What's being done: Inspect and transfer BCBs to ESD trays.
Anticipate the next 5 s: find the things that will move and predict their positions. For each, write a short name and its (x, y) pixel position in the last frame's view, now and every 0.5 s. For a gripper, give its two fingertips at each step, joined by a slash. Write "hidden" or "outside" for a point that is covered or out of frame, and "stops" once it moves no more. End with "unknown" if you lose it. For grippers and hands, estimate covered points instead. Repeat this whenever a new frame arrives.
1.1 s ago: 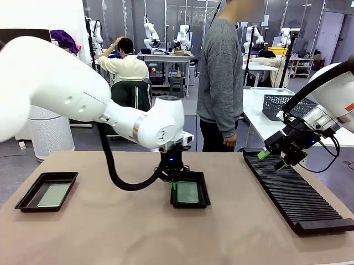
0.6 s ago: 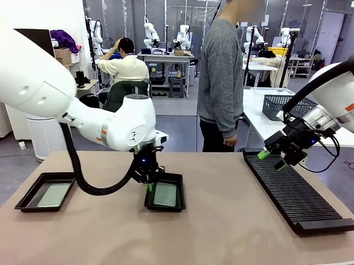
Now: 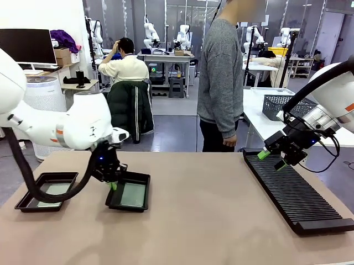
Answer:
black tray holding a green circuit board: (129, 191) (111, 189) (103, 188) (100, 189) stops
robot's left gripper: (115, 189)/(114, 189) (96, 187)/(95, 187) (87, 186)/(86, 186) (85, 189)/(84, 189) (93, 186)/(75, 188) (95, 184)/(72, 186) (95, 178)/(70, 180) (91, 166)/(64, 167) (90, 151)/(61, 150) stops

